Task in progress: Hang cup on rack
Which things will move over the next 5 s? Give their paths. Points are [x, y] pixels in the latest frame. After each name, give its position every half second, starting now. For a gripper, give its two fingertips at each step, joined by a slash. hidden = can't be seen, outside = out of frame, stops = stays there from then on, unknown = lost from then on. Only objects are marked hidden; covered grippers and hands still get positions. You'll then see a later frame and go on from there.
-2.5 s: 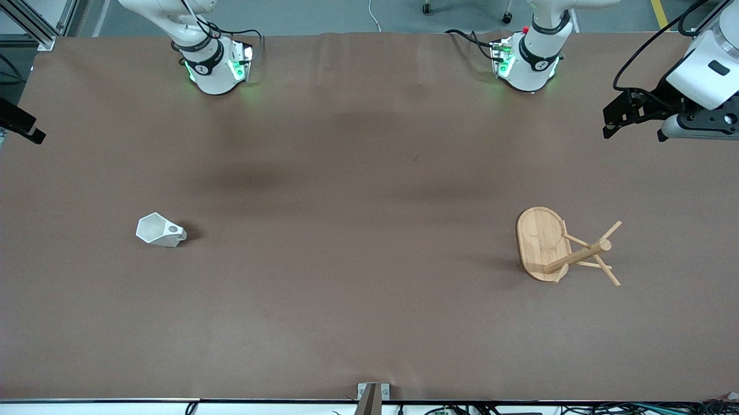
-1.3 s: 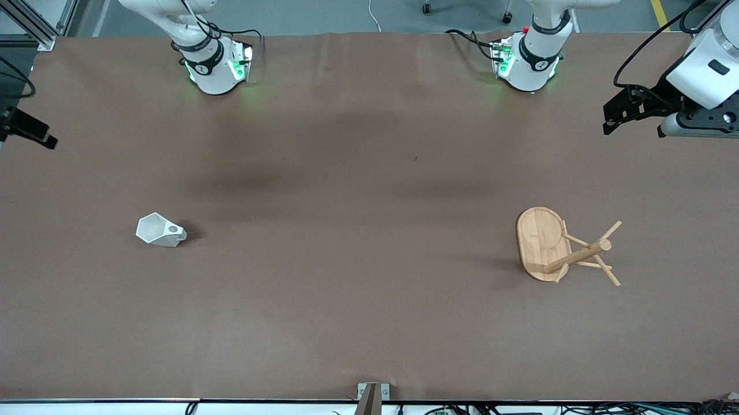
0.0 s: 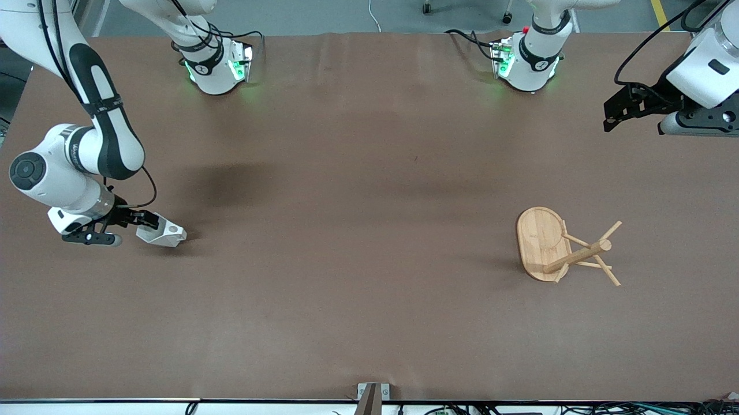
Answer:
white faceted cup: [161, 231] [161, 231] [164, 230] [194, 221] [293, 192] [345, 173] [386, 160] [393, 156] [392, 157] [389, 159] [387, 161]
robot's left gripper: [607, 128]/[657, 130] [608, 127]/[657, 130] [610, 127]/[659, 129] [611, 127]/[660, 129] [615, 129]/[666, 133] [522, 119]/[566, 138] [412, 95]/[447, 128] [404, 129]/[427, 167] [393, 135]/[413, 174] [394, 139]/[408, 171] [393, 140]/[407, 172]
robot's right gripper: [125, 223]/[153, 225] [140, 228]/[153, 229] [150, 229]/[152, 229] [180, 225]/[182, 225] [284, 198]/[285, 197] [341, 176]/[342, 175] [381, 164]/[382, 164] [387, 158]/[388, 158] [387, 158]/[388, 157] [385, 159]/[386, 158] [380, 157]/[389, 152]

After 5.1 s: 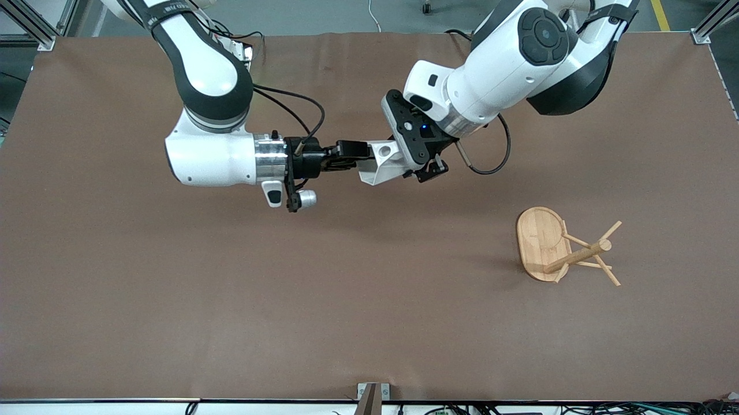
white faceted cup: [387, 161] [402, 180] [449, 212] [498, 234] [519, 231] [527, 227] [532, 227] [544, 232] [552, 236] [555, 238] [558, 241]
robot's left gripper: [393, 141]/[407, 172] [401, 152]/[416, 182] [451, 193]/[476, 216] [487, 207]/[515, 222] [515, 211]/[541, 224] [515, 203]/[540, 215] [523, 206]/[548, 217] [533, 211]/[558, 221] [540, 215]/[566, 225] [545, 217]/[571, 225] [543, 218]/[572, 227]
robot's right gripper: [376, 159]/[386, 153] [284, 202]/[308, 197] [95, 227]/[133, 226] [14, 167]/[61, 173] outside/[43, 141] stops

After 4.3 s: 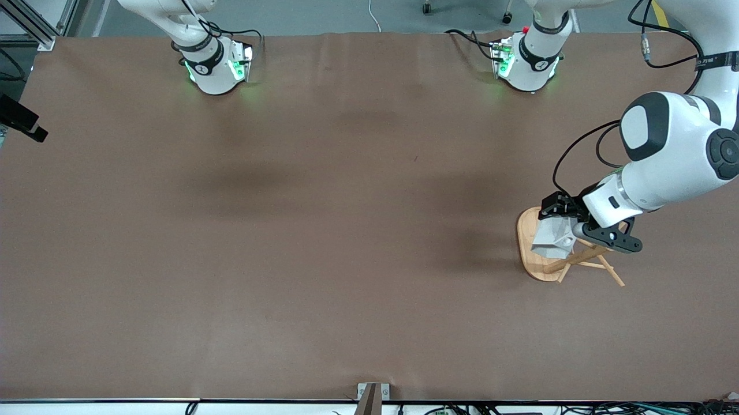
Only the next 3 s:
white faceted cup: [554, 237] [557, 239] [560, 243] [563, 248] stops
robot's left gripper: [542, 216]/[567, 225] [544, 217]/[570, 226] [545, 219]/[577, 229] [571, 193]/[611, 201] [611, 156]/[661, 163] [614, 146]/[664, 153] [625, 130]/[678, 135]

